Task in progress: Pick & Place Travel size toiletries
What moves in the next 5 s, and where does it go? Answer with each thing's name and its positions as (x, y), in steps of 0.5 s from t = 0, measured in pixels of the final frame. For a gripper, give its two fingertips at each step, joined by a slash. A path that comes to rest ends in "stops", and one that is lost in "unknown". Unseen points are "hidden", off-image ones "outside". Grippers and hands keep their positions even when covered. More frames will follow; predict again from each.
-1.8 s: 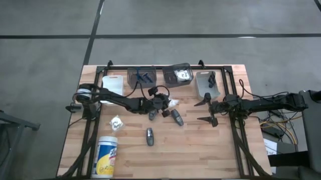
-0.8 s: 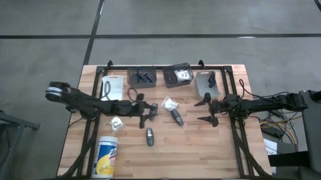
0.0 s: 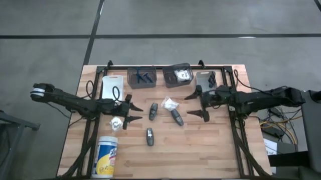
small clear bag of white items: (170, 104) (170, 104) (170, 104) (170, 104) (170, 104) (171, 102) (172, 99) (174, 94) (174, 84) (173, 77) (171, 73)
robot's right gripper: (187, 112)/(185, 100) (169, 115)/(168, 104) (164, 109)/(165, 98) (167, 109)/(169, 98) (169, 105)/(170, 100) (170, 104)/(170, 103) (169, 100)/(169, 100) (172, 94)/(172, 94) (174, 83)/(174, 83) (176, 71)/(176, 71) (171, 71)/(171, 71)

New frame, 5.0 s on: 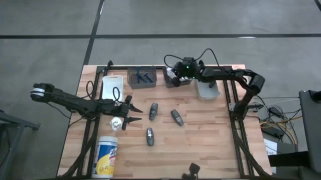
robot's left gripper: (143, 112)/(142, 118) (143, 112)/(142, 118) (143, 112)/(142, 118) (143, 112)/(142, 118) (143, 112)/(142, 118) (143, 112)/(142, 118) (143, 112)/(142, 118) (135, 119)/(134, 125) (124, 120)/(125, 126) (120, 120)/(121, 125) (120, 122)/(120, 125)
robot's right gripper: (172, 71)/(172, 71) (171, 72)/(171, 72) (173, 74)/(175, 71) (178, 81)/(180, 76) (181, 98)/(182, 94) (182, 112)/(182, 109) (182, 114)/(182, 113) stops

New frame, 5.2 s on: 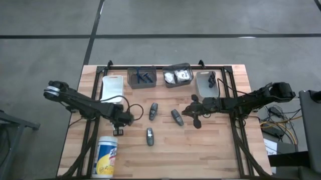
small clear bag of white items: (117, 123) (131, 123) (148, 121) (159, 121) (165, 121) (169, 121) (173, 120) (175, 120) (175, 121) (174, 119) (174, 110)
robot's left gripper: (122, 124)/(122, 124) (132, 124)/(132, 124) (153, 123)/(153, 124) (161, 122)/(161, 122) (167, 124)/(167, 124) (171, 124)/(171, 124) (176, 120)/(176, 121) (177, 118)/(177, 119) (176, 118)/(176, 119) (174, 114)/(173, 120) (165, 116)/(165, 123)
robot's right gripper: (182, 114)/(182, 113) (182, 114)/(182, 112) (180, 114)/(180, 110) (179, 113)/(178, 105) (180, 115)/(178, 106) (180, 117)/(178, 108) (180, 117)/(178, 109) (180, 118)/(179, 114) (180, 118)/(180, 117) (179, 115)/(179, 114) (178, 106)/(178, 106)

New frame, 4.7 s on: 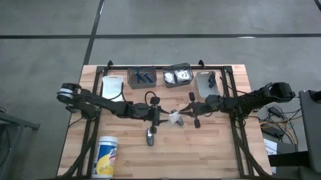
small clear bag of white items: (174, 118) (174, 105) (174, 92) (175, 80) (176, 75) (171, 70) (172, 72) (174, 74) stops
robot's left gripper: (170, 114)/(170, 121) (164, 118)/(164, 124) (163, 119)/(162, 125) (163, 119)/(162, 125) (163, 119)/(162, 125) (163, 119)/(162, 125) (161, 119)/(161, 126) (161, 119)/(161, 126) (161, 119)/(161, 126) (161, 120)/(161, 126) (160, 125)/(160, 131)
robot's right gripper: (178, 112)/(178, 111) (177, 104)/(177, 104) (178, 94)/(178, 94) (180, 80)/(180, 80) (180, 76)/(181, 75) (175, 70)/(175, 69) (174, 71)/(174, 71) (176, 74)/(176, 73) (173, 85)/(175, 80) (179, 89)/(180, 84) (186, 99)/(186, 95)

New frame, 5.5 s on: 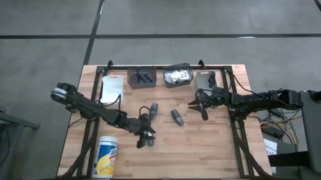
robot's left gripper: (156, 133)/(156, 138) (149, 134)/(147, 139) (149, 134)/(147, 139) (150, 132)/(147, 138) (153, 129)/(151, 135) (156, 130)/(153, 135) (154, 140)/(150, 143) (155, 135)/(151, 138) (154, 135)/(149, 138) (154, 133)/(147, 138) (154, 133)/(147, 137)
robot's right gripper: (188, 108)/(188, 105) (188, 109)/(188, 108) (192, 109)/(192, 108) (193, 113)/(193, 113) stops

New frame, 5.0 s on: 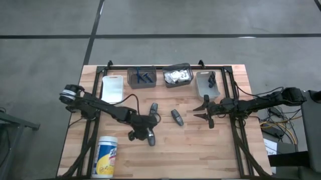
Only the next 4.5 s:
small dark gray bottle: (151, 137) (151, 136) (152, 136) (152, 136) (153, 136) (153, 136) (154, 136) (156, 136) (157, 136) (158, 131)
robot's left gripper: (154, 133)/(147, 137) (154, 134)/(147, 138) (155, 135)/(147, 138) (155, 134)/(148, 138) (155, 133)/(149, 138) (156, 133)/(150, 139) (157, 133)/(151, 140) (157, 133)/(153, 140) (158, 133)/(156, 140) (160, 128)/(157, 136)

